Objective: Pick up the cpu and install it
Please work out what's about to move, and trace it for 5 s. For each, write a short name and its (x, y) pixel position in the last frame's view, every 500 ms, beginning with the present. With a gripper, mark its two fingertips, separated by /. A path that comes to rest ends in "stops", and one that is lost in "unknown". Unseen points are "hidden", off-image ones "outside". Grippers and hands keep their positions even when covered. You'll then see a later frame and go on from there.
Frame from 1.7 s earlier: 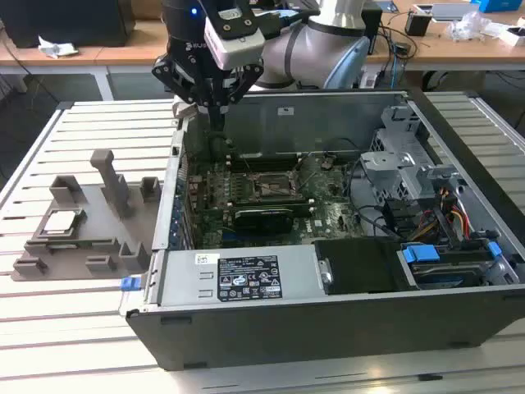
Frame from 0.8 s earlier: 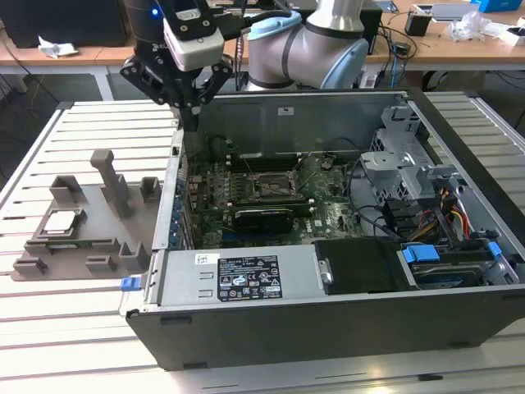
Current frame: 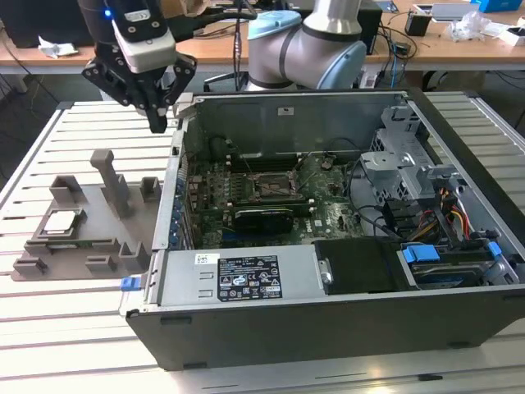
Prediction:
gripper: (156, 136)/(155, 136) (121, 137)/(121, 137) (99, 137)/(98, 137) (70, 136)/(70, 136) (46, 136)/(46, 136) (28, 136)/(28, 136) (10, 137)/(10, 137) (6, 138)/(6, 138) stops

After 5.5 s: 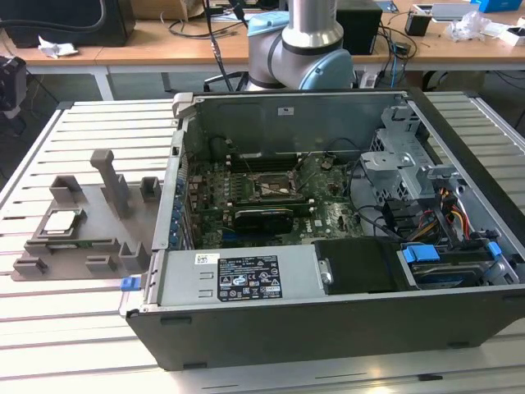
gripper: (15, 138)/outside (24, 136)/outside (21, 138)/outside (18, 143)/outside (23, 152)/outside (28, 159)/outside (32, 166)/outside (36, 173)/outside (40, 179)/(1, 181) (44, 185)/(5, 187) (46, 190)/(8, 192)

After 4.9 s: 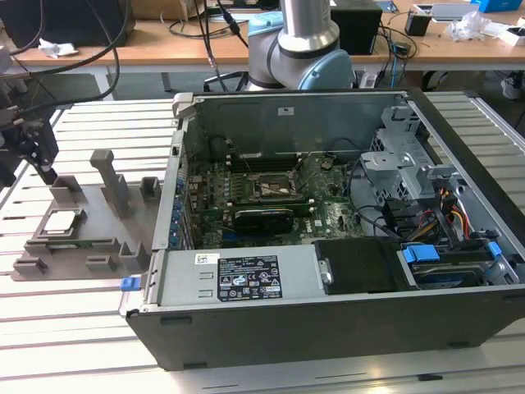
gripper: (46, 188)/(7, 190) (48, 194)/(10, 196) (52, 200)/(15, 203) (55, 205)/(18, 207) (57, 209)/(21, 211) (60, 212)/(23, 215) (62, 217)/(26, 219) (65, 221)/(29, 223) (70, 226)/(35, 228) stops

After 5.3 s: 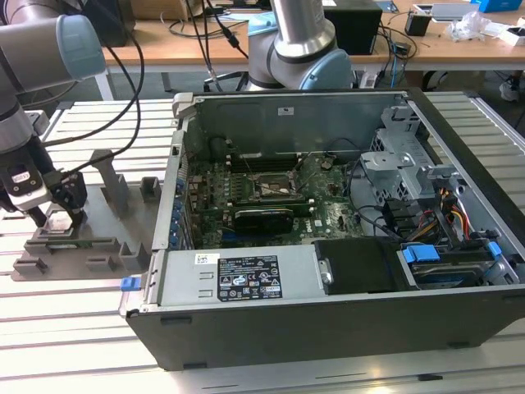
silver square CPU: (61, 222) (61, 222) (61, 222) (60, 221) (59, 219) (54, 213) (47, 205) (40, 198) (36, 192) (33, 187) (28, 181)
gripper: (73, 227)/(39, 230) (73, 228)/(39, 230) (72, 228)/(42, 231) (70, 229)/(43, 231) (69, 227)/(42, 229) (64, 219)/(36, 221) (59, 211)/(30, 213) (54, 203)/(24, 205) (50, 197)/(19, 199) (47, 192)/(16, 194) (42, 184)/(10, 186)

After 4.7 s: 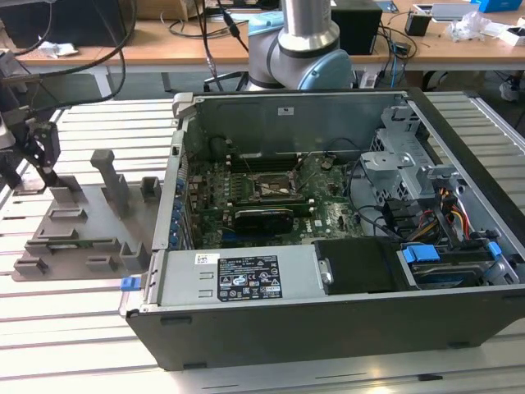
silver square CPU: (31, 185) (26, 177) (20, 167) (12, 155) (5, 143) (2, 133) (0, 125) (2, 125) (21, 124) (42, 124) (62, 123)
gripper: (45, 189)/(14, 191) (39, 180)/(7, 182) (34, 172)/(1, 174) (27, 160)/outside (18, 147)/outside (9, 133)/outside (9, 133)/outside (21, 132)/outside (40, 132)/(4, 133) (63, 131)/(26, 132) (83, 130)/(47, 132)

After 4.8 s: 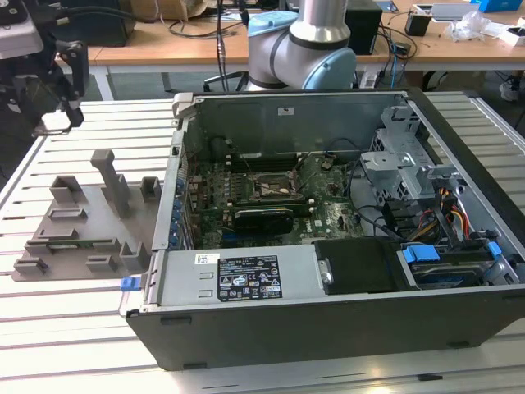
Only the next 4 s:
silver square CPU: (54, 123) (73, 123) (95, 122) (118, 121) (141, 121) (163, 121) (185, 121) (206, 123) (226, 126)
gripper: (75, 130)/(39, 132) (96, 129)/(61, 131) (118, 129)/(83, 130) (139, 128)/(104, 130) (157, 128)/(122, 129) (177, 128)/(144, 129) (206, 128)/(173, 129) (229, 129)/(197, 130) (245, 132)/(214, 133)

